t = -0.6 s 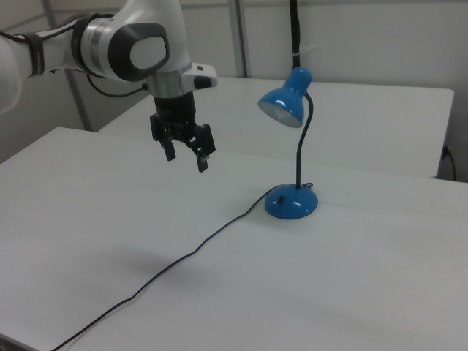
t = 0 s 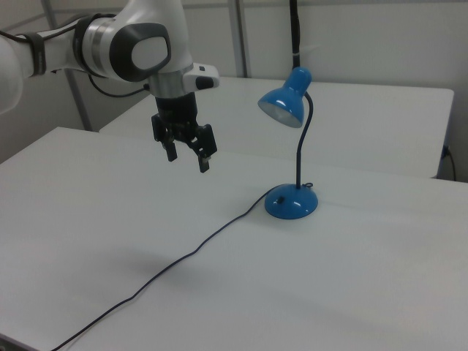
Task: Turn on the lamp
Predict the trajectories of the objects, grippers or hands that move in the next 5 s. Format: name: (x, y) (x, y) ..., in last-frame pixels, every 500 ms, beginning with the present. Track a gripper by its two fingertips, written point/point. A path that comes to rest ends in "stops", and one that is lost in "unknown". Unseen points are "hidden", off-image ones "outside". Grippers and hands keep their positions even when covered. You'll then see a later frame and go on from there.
gripper: (205, 170)/(176, 160) (206, 171)/(177, 161) (205, 165)/(183, 159) (196, 166)/(196, 166) (229, 178)/(229, 178) (253, 191)/(252, 191) (267, 190)/(267, 190) (274, 196)/(274, 196) (279, 192)/(279, 192) (283, 194)/(283, 194) (283, 194)/(283, 194)

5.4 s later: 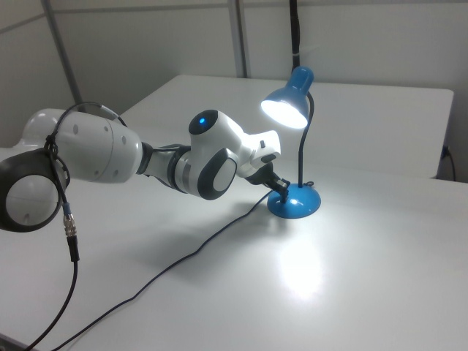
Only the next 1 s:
gripper: (287, 194)/(286, 194) (290, 187)/(290, 187) (279, 182)/(279, 182)

